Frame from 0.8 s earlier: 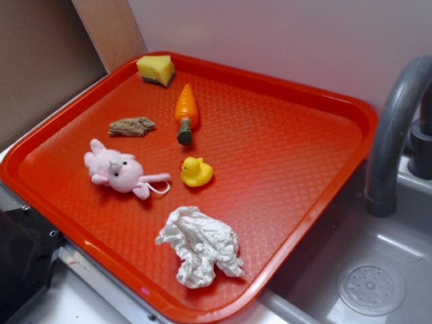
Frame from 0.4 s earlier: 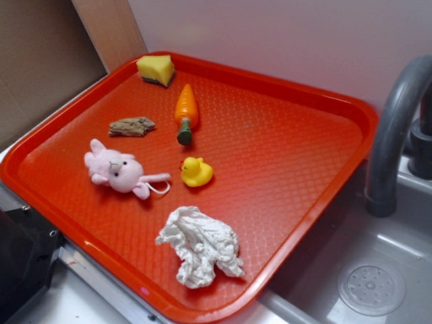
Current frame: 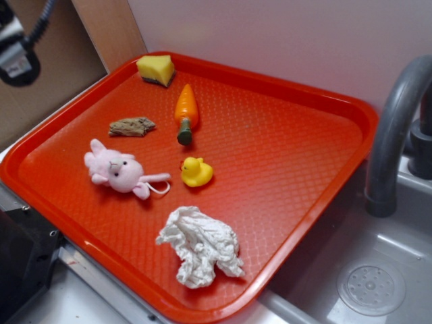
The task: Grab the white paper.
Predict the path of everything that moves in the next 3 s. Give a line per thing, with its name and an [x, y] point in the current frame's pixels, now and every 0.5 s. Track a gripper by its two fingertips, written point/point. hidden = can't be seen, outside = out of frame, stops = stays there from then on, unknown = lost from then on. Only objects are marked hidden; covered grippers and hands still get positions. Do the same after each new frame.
crumpled white paper: [200, 246] [200, 246] [200, 246] [200, 246] [202, 251] [195, 237] [187, 221]
robot's right gripper: [18, 37]/[30, 73] [127, 109]/[103, 164] [179, 181]/[151, 236] [194, 224]/[163, 280] [199, 231]/[177, 288] [196, 255]/[186, 287] [133, 172]/[135, 187]

